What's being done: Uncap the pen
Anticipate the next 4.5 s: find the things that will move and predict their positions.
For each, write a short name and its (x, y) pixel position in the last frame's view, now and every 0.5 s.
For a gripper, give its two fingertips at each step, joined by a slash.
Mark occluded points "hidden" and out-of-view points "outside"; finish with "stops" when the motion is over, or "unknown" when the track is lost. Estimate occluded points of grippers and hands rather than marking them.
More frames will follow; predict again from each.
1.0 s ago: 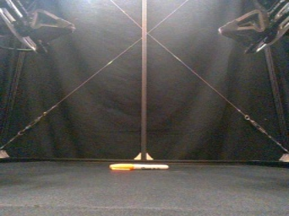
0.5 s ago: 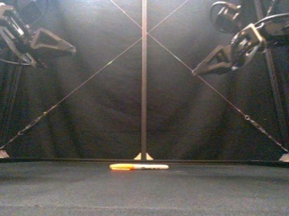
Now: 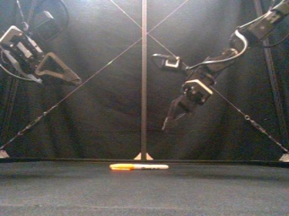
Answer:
orange pen cap: (122, 167) (122, 167) (122, 167) (121, 166) (111, 139) (100, 95) (97, 86) (97, 88) (91, 85) (83, 80)
white marker pen body: (144, 167) (144, 167) (144, 167) (144, 167) (136, 141) (126, 102) (122, 93) (122, 94) (130, 92) (139, 90)
robot's left gripper: (69, 75)/(69, 75) (69, 76)/(69, 76) (69, 76)/(69, 76) (72, 79)/(71, 78) (79, 80)/(74, 69) (84, 79)/(79, 66) (91, 87)/(88, 76) (91, 86)/(90, 81) (88, 82)/(87, 79) (79, 77)/(78, 74)
robot's right gripper: (164, 117)/(164, 117) (155, 144)/(154, 142) (154, 155)/(153, 152) (158, 158)/(156, 156) (147, 127)/(146, 126) (139, 93)/(139, 94) (137, 87)/(136, 88) (137, 86)/(136, 87) (143, 84)/(142, 85) (156, 85)/(155, 86)

